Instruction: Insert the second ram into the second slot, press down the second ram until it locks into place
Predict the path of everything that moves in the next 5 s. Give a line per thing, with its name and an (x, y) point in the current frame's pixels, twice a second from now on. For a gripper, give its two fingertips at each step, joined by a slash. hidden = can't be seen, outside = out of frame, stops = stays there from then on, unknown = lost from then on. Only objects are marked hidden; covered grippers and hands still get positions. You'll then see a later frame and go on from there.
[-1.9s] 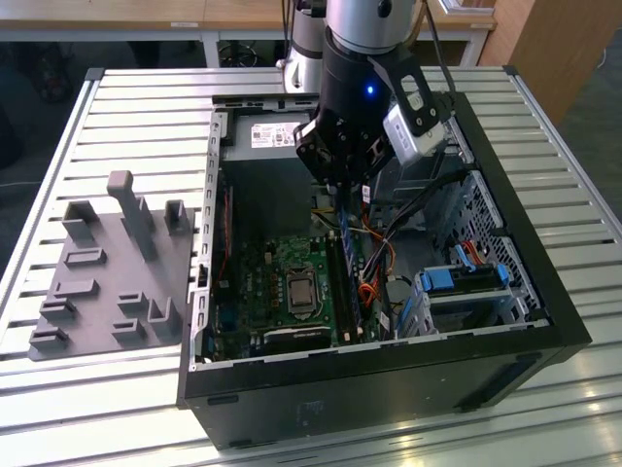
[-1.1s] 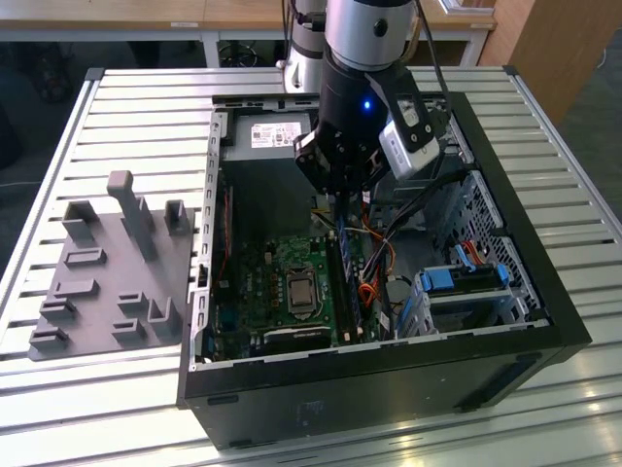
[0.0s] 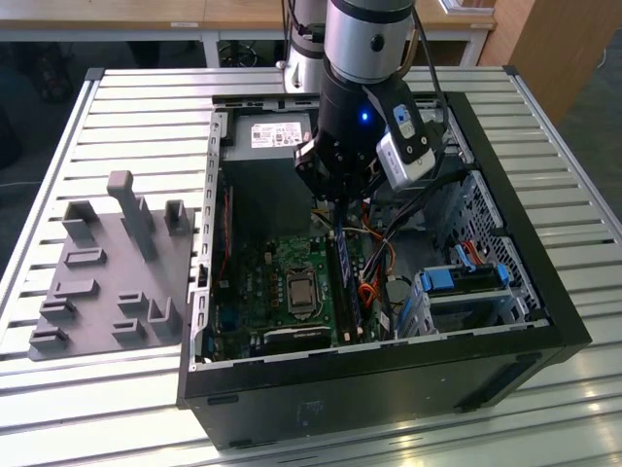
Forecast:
blue RAM stick: (341, 234) (341, 236) (340, 237) (340, 237) (340, 238) (340, 239) (340, 241) (340, 245) stops
gripper: (335, 247)/(332, 247) (335, 247)/(332, 247) (335, 248)/(332, 248) (335, 249)/(331, 249) (334, 250)/(331, 250) (334, 251)/(331, 251) (334, 252)/(331, 252) (334, 255)/(330, 255) (333, 259)/(330, 259) stops

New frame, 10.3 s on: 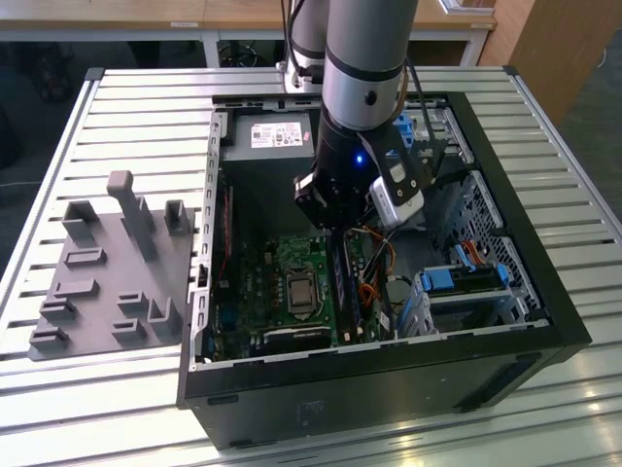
blue RAM stick: (338, 259) (339, 263) (339, 268) (339, 270) (339, 272) (340, 274) (340, 277) stops
gripper: (331, 268)/(328, 268) (333, 273)/(330, 273) (333, 277)/(330, 277) (333, 280)/(330, 280) (332, 281)/(330, 281) (333, 284)/(330, 283) (335, 286)/(332, 286) stops

